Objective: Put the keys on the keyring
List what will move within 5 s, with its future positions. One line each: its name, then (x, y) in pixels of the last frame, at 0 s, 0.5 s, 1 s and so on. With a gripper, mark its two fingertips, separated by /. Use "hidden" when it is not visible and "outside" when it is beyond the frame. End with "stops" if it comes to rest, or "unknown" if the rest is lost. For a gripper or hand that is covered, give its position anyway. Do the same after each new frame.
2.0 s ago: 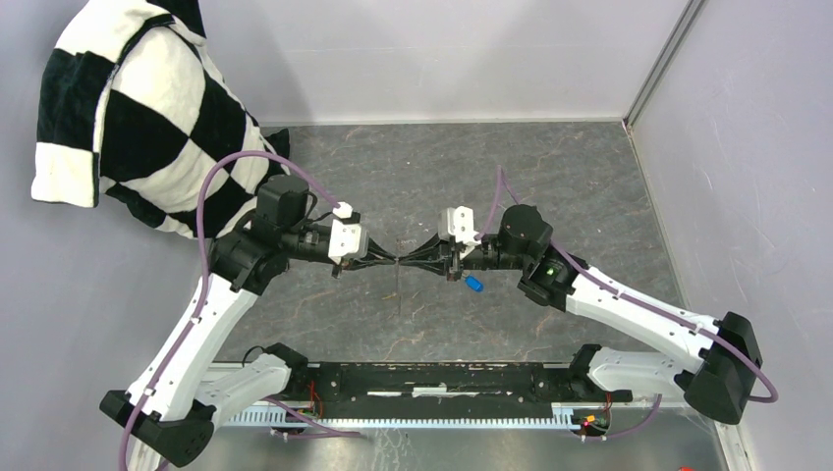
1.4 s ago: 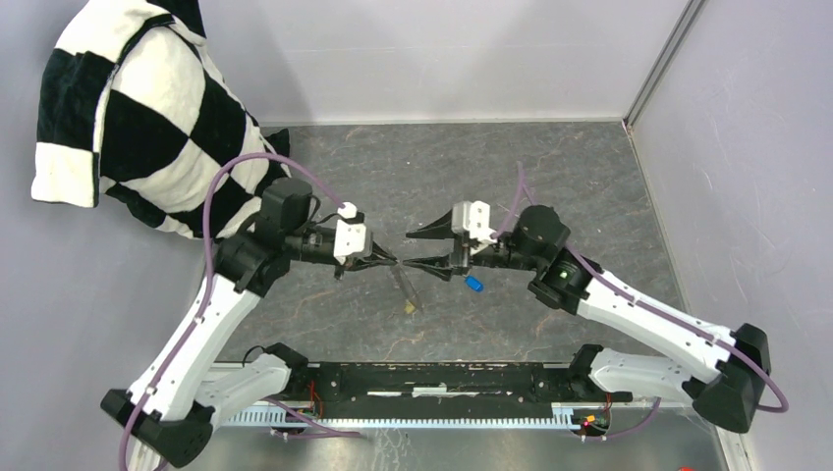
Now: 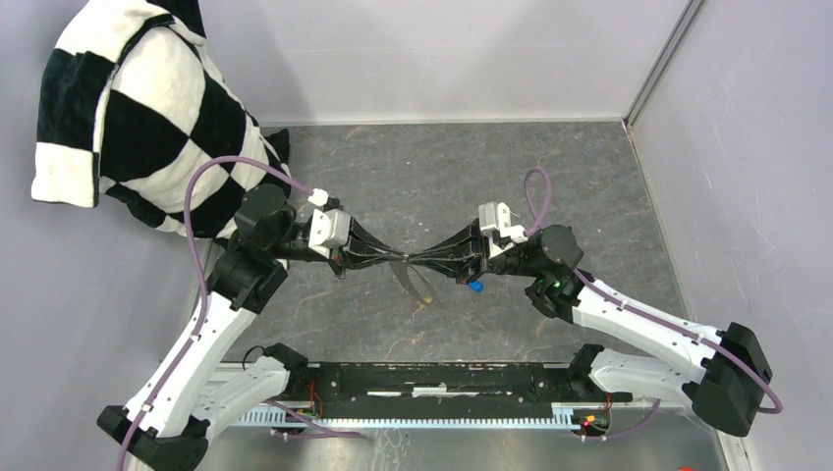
large metal keyring: (411, 280) (412, 269) (412, 271) (411, 276) (409, 279) (404, 286) (399, 290) (397, 290) (396, 290) (403, 289) (411, 285)
key with yellow tag: (427, 301) (422, 309) (419, 302) (417, 292) (415, 302) (403, 320) (395, 324) (393, 317) (393, 313) (405, 311) (411, 312)
robot's left gripper: (404, 256)/(404, 256) (397, 254)/(397, 257) (398, 253)/(399, 260) (401, 259)/(401, 270) (401, 262)/(401, 266) (403, 266)/(403, 266) (398, 273)/(398, 273) (395, 274)/(395, 274) (395, 274)/(395, 274) (395, 268)/(393, 277) (397, 266)/(396, 277)
robot's right gripper: (409, 255)/(409, 255) (408, 242)/(408, 242) (409, 250)/(409, 250) (404, 253)/(404, 253) (404, 257)/(404, 257) (404, 262)/(404, 262) (404, 261)/(407, 243) (402, 274)/(401, 259) (398, 273)/(397, 264) (397, 265)/(397, 265) (411, 259)/(411, 259)

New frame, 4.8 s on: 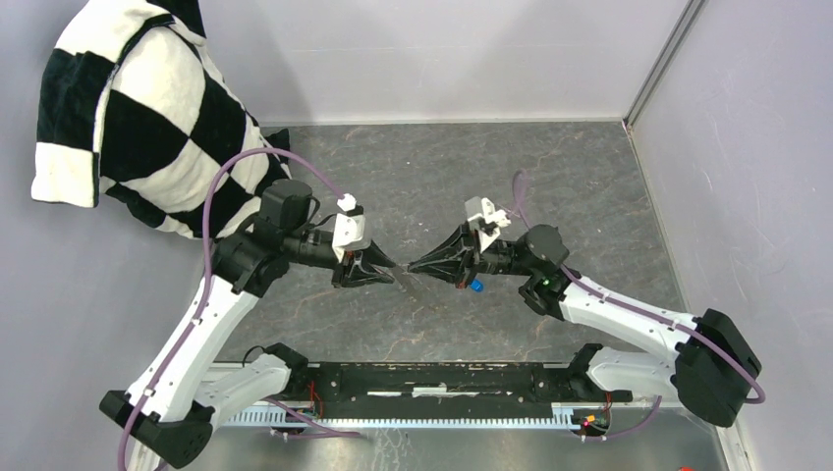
key with yellow tag: (418, 306) (400, 321) (403, 317) (407, 312) (407, 310) (395, 310) (407, 311) (413, 310) (418, 310) (414, 332) (418, 318)
robot's left gripper: (395, 266)/(394, 278) (402, 255)/(402, 272) (403, 265)/(400, 284) (401, 271)/(401, 271) (397, 270)/(397, 270) (396, 270)/(396, 270) (395, 270)/(395, 270) (396, 264)/(395, 275) (402, 262)/(401, 277) (409, 254)/(407, 270) (408, 264)/(407, 269)
robot's right gripper: (408, 265)/(408, 265) (409, 263)/(409, 263) (404, 265)/(404, 265) (403, 265)/(403, 265) (404, 258)/(403, 238) (400, 267)/(398, 254) (395, 265)/(395, 260) (397, 259)/(397, 259) (412, 253)/(412, 253) (408, 257)/(408, 257) (404, 256)/(404, 256)

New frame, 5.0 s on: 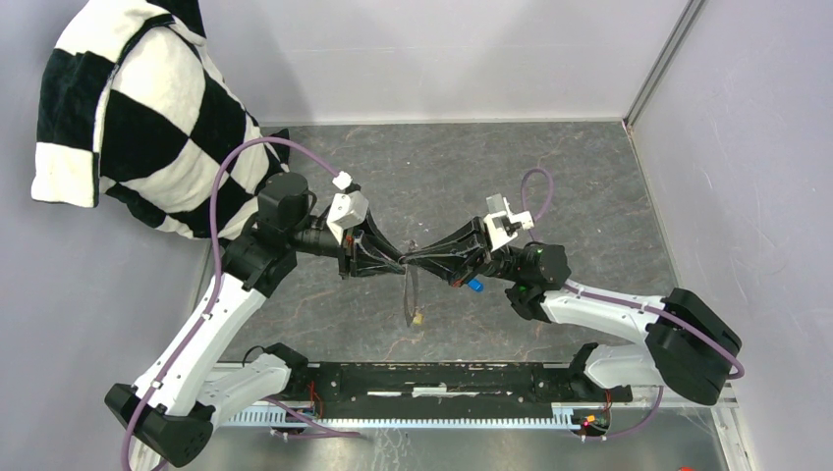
large metal keyring: (410, 284) (409, 286) (401, 292) (397, 295) (402, 289) (409, 281) (410, 284) (406, 288) (403, 288) stops
robot's left gripper: (408, 263)/(407, 269) (405, 265)/(404, 275) (402, 265)/(400, 280) (398, 272)/(396, 283) (398, 272)/(397, 281) (399, 267)/(396, 280) (405, 265)/(402, 276) (403, 271)/(403, 272) (398, 278)/(398, 278) (397, 270)/(397, 270) (396, 270)/(396, 270)

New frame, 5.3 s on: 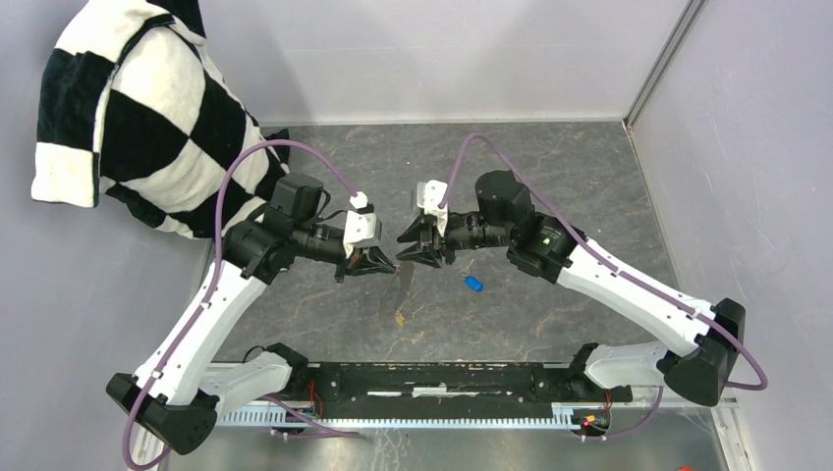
large metal keyring: (398, 290) (397, 288) (398, 288) (402, 284) (407, 278) (409, 278) (410, 278) (412, 280) (413, 283) (407, 286) (404, 284)
key with yellow tag: (400, 317) (400, 317) (402, 322) (405, 315) (411, 302) (413, 307) (415, 311) (419, 316) (423, 322) (412, 320) (409, 310)
robot's left gripper: (395, 270)/(395, 270) (395, 268)/(395, 268) (397, 264)/(397, 264) (397, 264)/(397, 264) (396, 269)/(395, 278) (405, 254)/(405, 266) (405, 262)/(403, 276) (407, 257)/(405, 272) (406, 267)/(406, 267) stops
robot's right gripper: (397, 254)/(398, 240) (399, 260)/(398, 247) (395, 262)/(395, 253) (395, 257)/(395, 257) (406, 261)/(406, 261) (407, 256)/(407, 256) (407, 255)/(407, 255) (405, 255)/(405, 255) (402, 256)/(402, 256) (408, 236)/(408, 219) (403, 261)/(402, 252)

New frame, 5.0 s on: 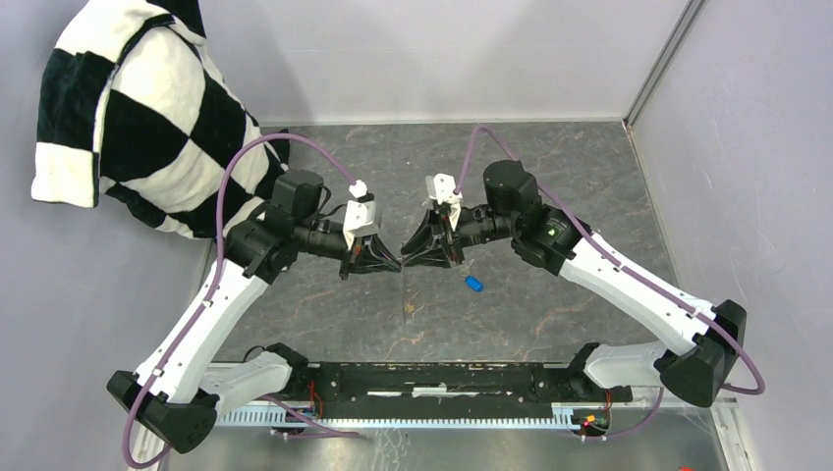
key with yellow tag: (409, 310) (406, 323) (412, 316) (423, 319) (427, 319) (416, 314) (411, 313) (398, 317) (398, 315) stops
robot's left gripper: (401, 268)/(401, 268) (400, 269)/(400, 269) (399, 270)/(398, 283) (408, 254)/(407, 269) (408, 258)/(407, 271) (405, 269)/(405, 269) (400, 266)/(400, 266) (387, 267)/(387, 267) stops
robot's right gripper: (403, 262)/(402, 253) (396, 261)/(396, 261) (405, 256)/(405, 256) (409, 251)/(409, 251) (403, 256)/(403, 256) (400, 259)/(400, 259) (408, 267)/(407, 253) (428, 255)/(441, 228) (461, 283)/(484, 269) (465, 283)/(477, 277) (461, 273)/(470, 266)

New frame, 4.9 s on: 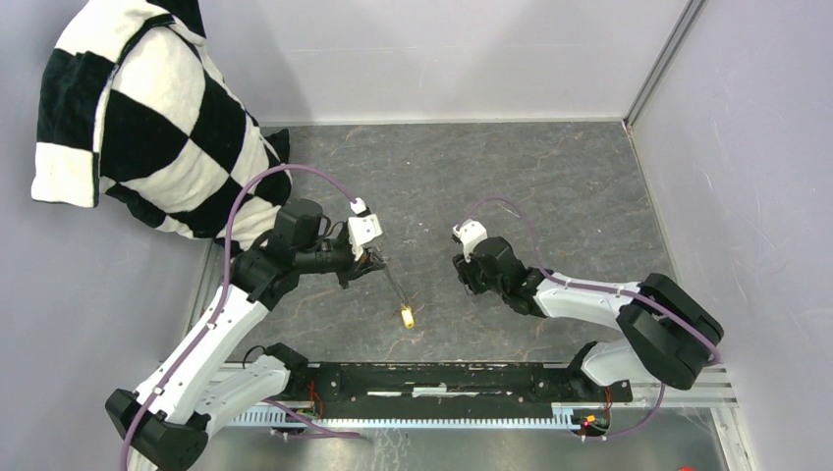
robot's right gripper: (461, 275)/(472, 267) (462, 274)/(467, 269) (459, 272)/(459, 272) (445, 287)/(445, 287) (441, 285)/(442, 285) (443, 291)/(451, 280) (444, 294)/(451, 283) (442, 294)/(448, 283) (440, 294)/(445, 285) (442, 285)/(442, 285) (426, 283)/(426, 283)

